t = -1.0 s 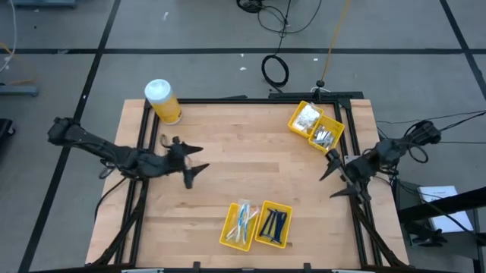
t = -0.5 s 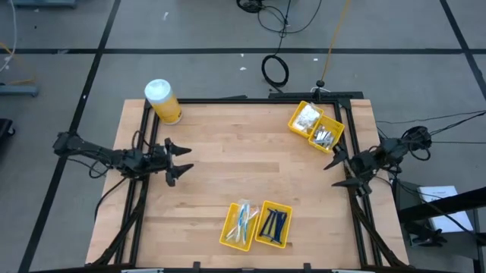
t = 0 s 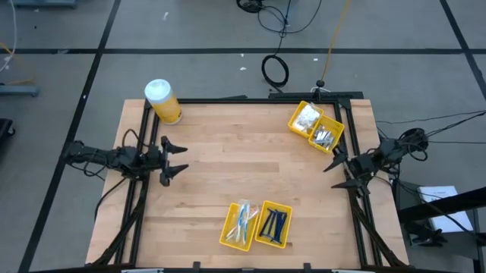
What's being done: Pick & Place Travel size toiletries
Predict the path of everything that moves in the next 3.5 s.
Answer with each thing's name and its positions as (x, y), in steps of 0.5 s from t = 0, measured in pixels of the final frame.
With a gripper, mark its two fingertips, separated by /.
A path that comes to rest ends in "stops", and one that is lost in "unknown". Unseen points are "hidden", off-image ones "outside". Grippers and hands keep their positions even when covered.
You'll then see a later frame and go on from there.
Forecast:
robot's right gripper: (332, 185)/(325, 171) (321, 192)/(314, 179) (315, 197)/(308, 184) stops

